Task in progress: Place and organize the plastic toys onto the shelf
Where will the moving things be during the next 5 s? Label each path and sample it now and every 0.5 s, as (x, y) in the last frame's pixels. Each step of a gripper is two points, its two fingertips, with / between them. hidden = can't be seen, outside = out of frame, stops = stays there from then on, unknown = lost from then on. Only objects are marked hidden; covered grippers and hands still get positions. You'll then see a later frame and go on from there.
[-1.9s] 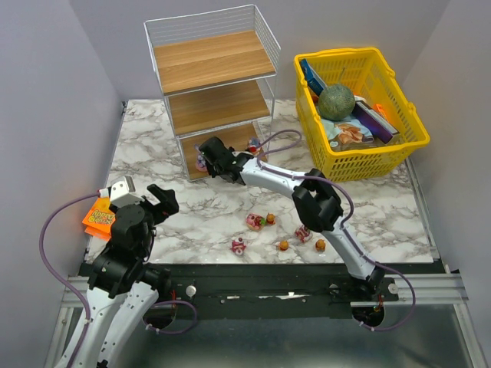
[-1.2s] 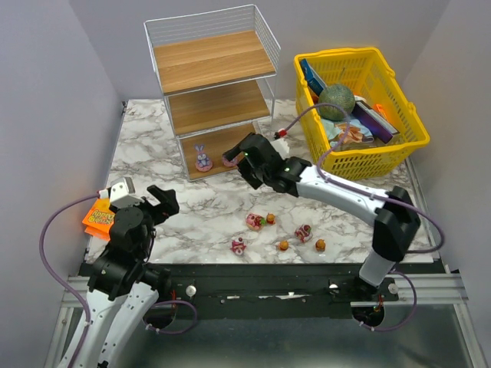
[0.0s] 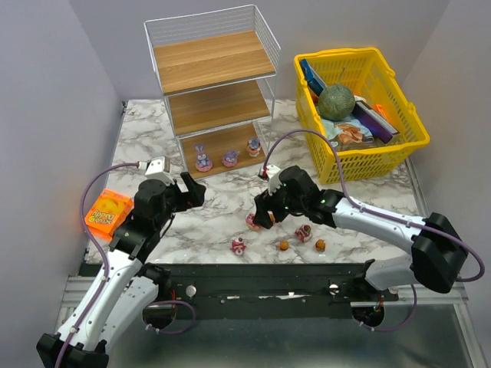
pink strawberry cake toy: (255, 222) (255, 222) (255, 222) (253, 218) (247, 199) (250, 147) (254, 114) (252, 109) (252, 107) hidden hidden
robot's right gripper: (253, 221)/(266, 209) (249, 225)/(260, 214) (250, 226)/(260, 216) (251, 224)/(259, 216) (242, 197)/(250, 192) (246, 144)/(257, 140) (247, 113)/(259, 109) (247, 111)/(258, 106) (246, 107)/(257, 102) stops

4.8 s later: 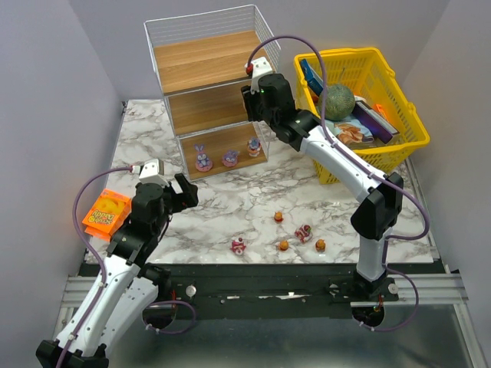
robot's right gripper: (247, 104)/(259, 100) (247, 104)/(259, 100) (243, 102)/(260, 96) (245, 102)/(263, 96) (244, 103)/(266, 98) (242, 106)/(261, 103) (239, 106)/(260, 102) (239, 104)/(259, 101) (241, 104)/(258, 100) (239, 112)/(261, 105) (241, 118)/(265, 107)

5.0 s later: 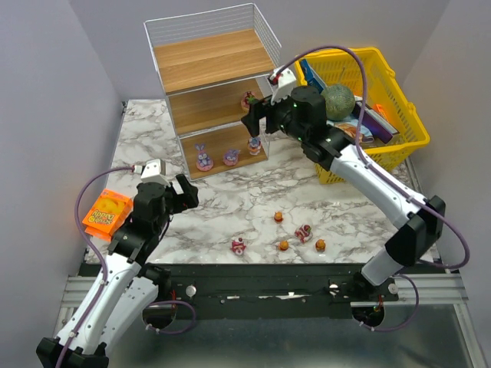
robot's left gripper: (170, 192)/(196, 187) (171, 191)/(197, 185) (170, 194)/(196, 188) (172, 194)/(198, 189) (174, 195)/(200, 190) (178, 196)/(203, 192) (178, 197)/(204, 194) (168, 201)/(195, 195) (162, 203)/(189, 195) (156, 201)/(182, 192) (156, 201)/(182, 192)
robot's right gripper: (241, 118)/(265, 107) (241, 211)/(254, 191) (223, 237)/(243, 224) (219, 249)/(243, 241) (225, 249)/(247, 244) (223, 248)/(243, 245) (225, 245)/(240, 244) (232, 226)/(245, 224) (229, 142)/(243, 140) (224, 113)/(238, 109) (217, 120)/(230, 115)

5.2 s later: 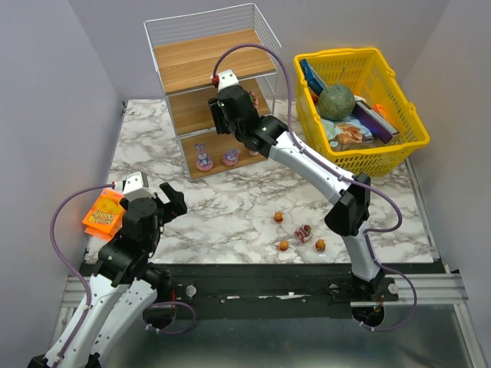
robot's right gripper: (216, 118)/(229, 114) (215, 112)/(228, 109) (215, 110)/(228, 106) (215, 110)/(228, 107) (213, 110)/(230, 106) (210, 110)/(232, 104) (210, 107)/(234, 100) (218, 108)/(240, 100) (234, 116)/(235, 116) (226, 126)/(226, 126) (223, 124)/(223, 124)

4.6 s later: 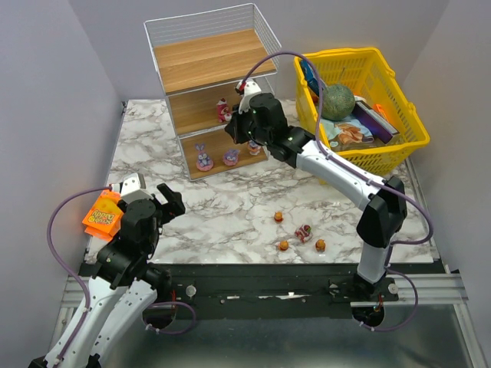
robot's right gripper: (225, 128)/(225, 128) (222, 123)/(222, 123) (219, 119)/(219, 119) (225, 128)/(225, 128) (229, 118)/(229, 118) (226, 114)/(226, 114) (223, 115)/(223, 115) (221, 116)/(221, 116) (219, 117)/(219, 117) (220, 122)/(220, 122) (218, 125)/(218, 125)

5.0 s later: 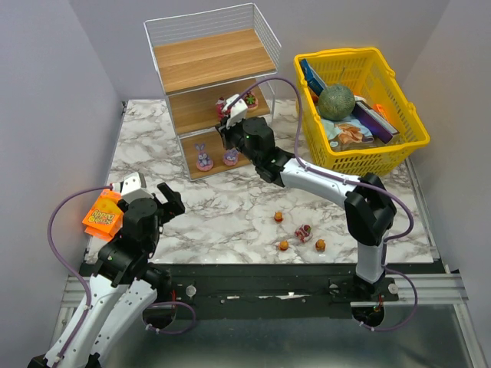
pink and white cake slice toy: (303, 233) (303, 233) (303, 233) (303, 233) (303, 233) (303, 233) (303, 233) (303, 233) (303, 233) (278, 218) (245, 220)
robot's left gripper: (152, 202)/(178, 192) (152, 202)/(178, 192) (152, 203)/(178, 192) (152, 203)/(178, 192) (152, 203)/(178, 192) (155, 201)/(181, 191) (163, 199)/(189, 191) (164, 199)/(190, 192) (164, 199)/(190, 191) (163, 199)/(190, 191) (159, 200)/(185, 192)
robot's right gripper: (217, 125)/(217, 125) (217, 124)/(217, 124) (220, 121)/(220, 121) (215, 119)/(215, 119) (221, 123)/(221, 123) (256, 151)/(277, 147) (297, 206)/(320, 210) (303, 222)/(317, 225) (305, 225)/(307, 225) (294, 202)/(295, 202) (236, 221)/(237, 221)

